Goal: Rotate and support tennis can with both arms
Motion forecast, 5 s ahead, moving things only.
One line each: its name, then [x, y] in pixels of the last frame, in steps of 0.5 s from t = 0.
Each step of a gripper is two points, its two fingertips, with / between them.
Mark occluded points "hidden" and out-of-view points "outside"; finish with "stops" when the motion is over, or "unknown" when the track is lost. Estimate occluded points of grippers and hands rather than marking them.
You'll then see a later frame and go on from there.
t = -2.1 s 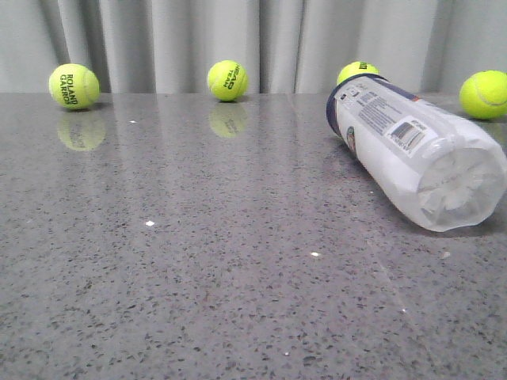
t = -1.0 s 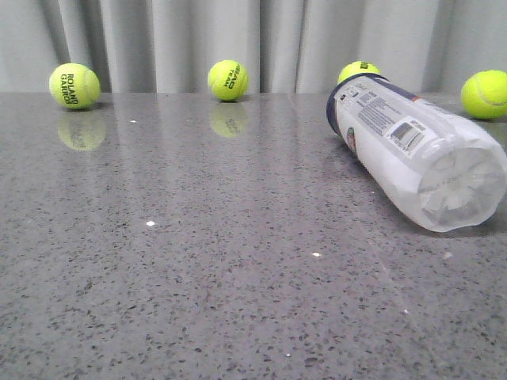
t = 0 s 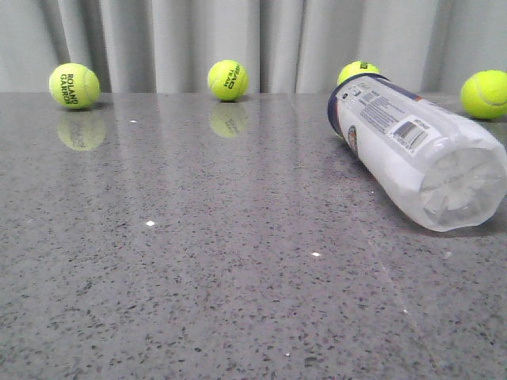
white tennis ball can: [411, 147] [412, 147] [414, 147] [415, 141] [416, 129] [370, 66] [279, 62] [276, 115] [268, 135] stops
robot's right gripper: outside outside [395, 23]/[466, 43] [359, 117]/[422, 130] [357, 127]/[412, 139] [306, 36]/[342, 40] [250, 72]/[248, 53] [262, 129]/[252, 106] [264, 138]/[251, 109] [266, 93]/[254, 64] outside

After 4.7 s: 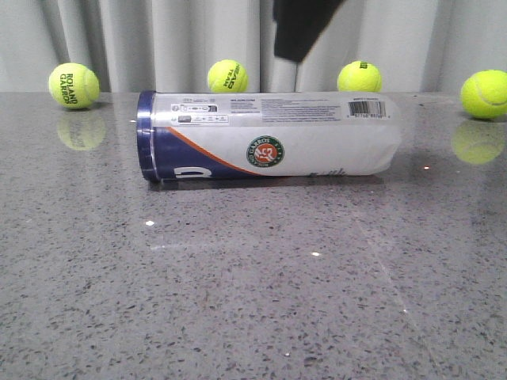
white tennis ball can: [268, 135] [268, 135] [268, 135] [268, 135] [268, 135] [268, 135] [268, 135] [268, 135] [268, 135] [268, 135] [273, 124]
robot's left gripper: outside outside outside outside outside outside outside outside/[23, 20] [84, 117]/[110, 65] [161, 127]/[186, 78] [184, 114]/[191, 96]
robot's right gripper: [264, 40]/[268, 17] outside outside outside outside outside stops

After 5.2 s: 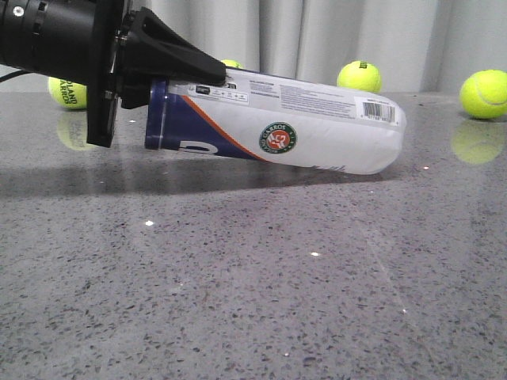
white tennis ball can: [275, 120] [265, 38] [194, 0] [177, 47] [194, 55] [219, 53] [239, 52] [250, 52] stops
robot's left gripper: [191, 95]/[193, 89] outside outside outside outside outside outside outside outside outside outside

